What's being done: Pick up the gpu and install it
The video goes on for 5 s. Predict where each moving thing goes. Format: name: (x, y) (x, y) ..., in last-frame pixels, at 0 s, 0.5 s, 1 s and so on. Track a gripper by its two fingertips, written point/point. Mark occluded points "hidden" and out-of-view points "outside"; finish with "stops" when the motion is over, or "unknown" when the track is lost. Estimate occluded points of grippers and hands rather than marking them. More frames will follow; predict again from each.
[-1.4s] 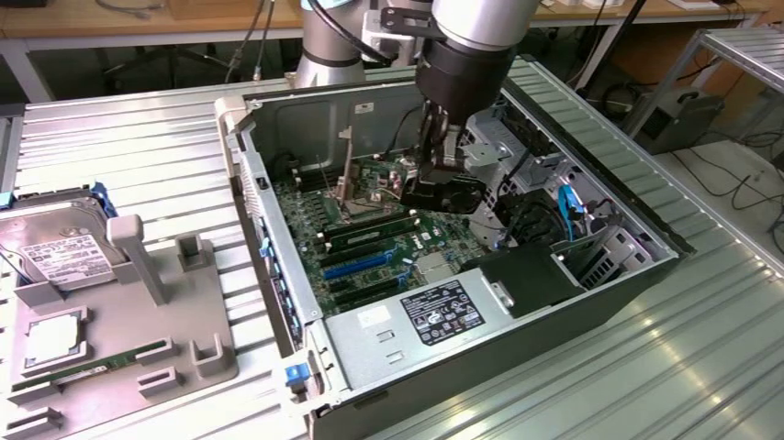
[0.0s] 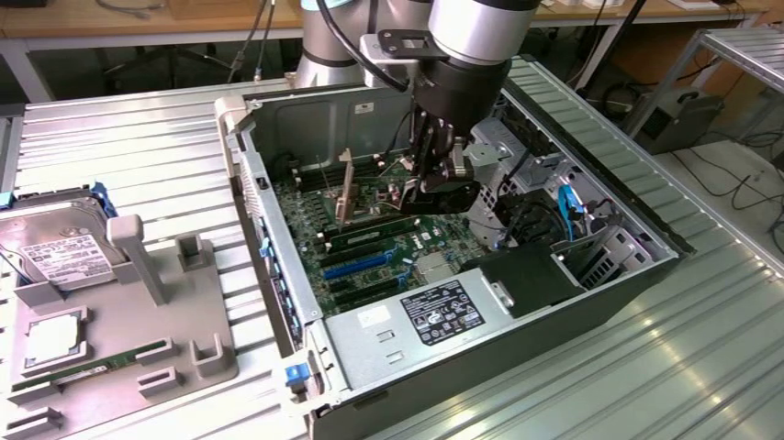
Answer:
black graphics card: (412, 193) (411, 194) (411, 195) (410, 195) (406, 200) (394, 208) (375, 219) (369, 225) (365, 230) (363, 233) (362, 236)
gripper: (416, 188)/(419, 199) (416, 188)/(419, 199) (415, 188)/(419, 199) (414, 189)/(419, 200) (411, 194)/(416, 205) (398, 203)/(403, 214) (380, 213)/(384, 224) (369, 221)/(374, 232) (368, 224)/(373, 235) (366, 228)/(371, 238) (364, 231)/(369, 242)

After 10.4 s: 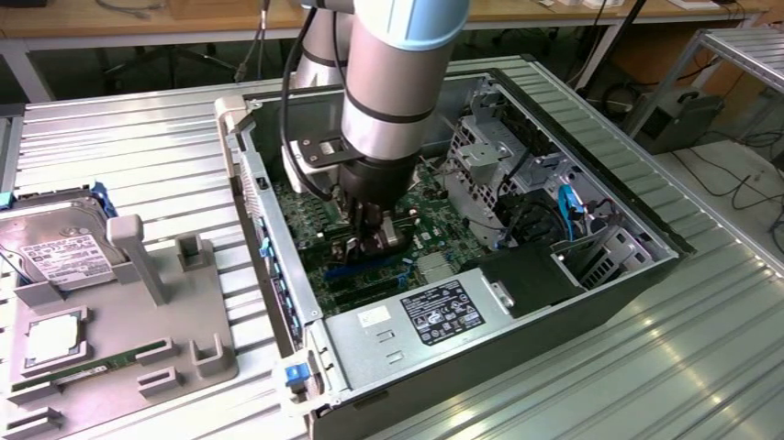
gripper: (356, 243)/(361, 253) (354, 244)/(359, 255) (354, 246)/(358, 256) (353, 247)/(358, 257) (353, 247)/(358, 257) (351, 242)/(360, 261) (353, 234)/(362, 254) (356, 234)/(360, 243) stops

